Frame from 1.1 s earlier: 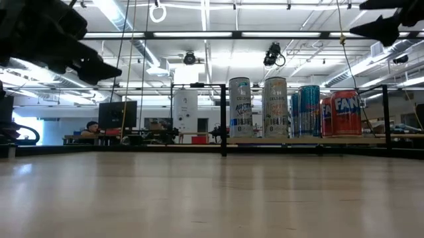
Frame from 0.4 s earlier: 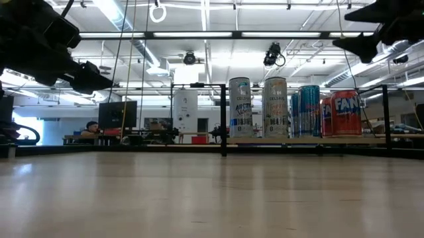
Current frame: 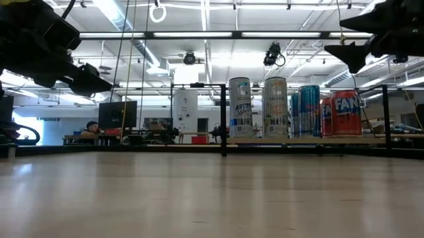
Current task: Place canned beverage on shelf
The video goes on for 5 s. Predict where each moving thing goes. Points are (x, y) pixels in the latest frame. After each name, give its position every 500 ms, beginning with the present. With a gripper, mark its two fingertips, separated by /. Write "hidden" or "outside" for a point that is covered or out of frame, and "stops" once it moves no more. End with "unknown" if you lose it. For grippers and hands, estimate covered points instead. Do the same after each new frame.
robot's left gripper: (111, 87)/(79, 72) (114, 86)/(86, 68) (110, 96)/(82, 81) (110, 104)/(87, 93) (102, 99)/(64, 87) (100, 102)/(65, 85) (100, 102)/(65, 85) (100, 102)/(65, 85) (101, 94)/(66, 76) (107, 72)/(76, 50) (118, 75)/(100, 58)
robot's right gripper: (340, 25)/(325, 49) (324, 49)/(319, 64) (319, 83)/(325, 89) (318, 86)/(326, 92) (318, 86)/(326, 92) (318, 85)/(326, 92) (318, 85)/(326, 92) (318, 67)/(324, 76) (319, 55)/(320, 67) (330, 39)/(320, 56) (336, 31)/(321, 50)

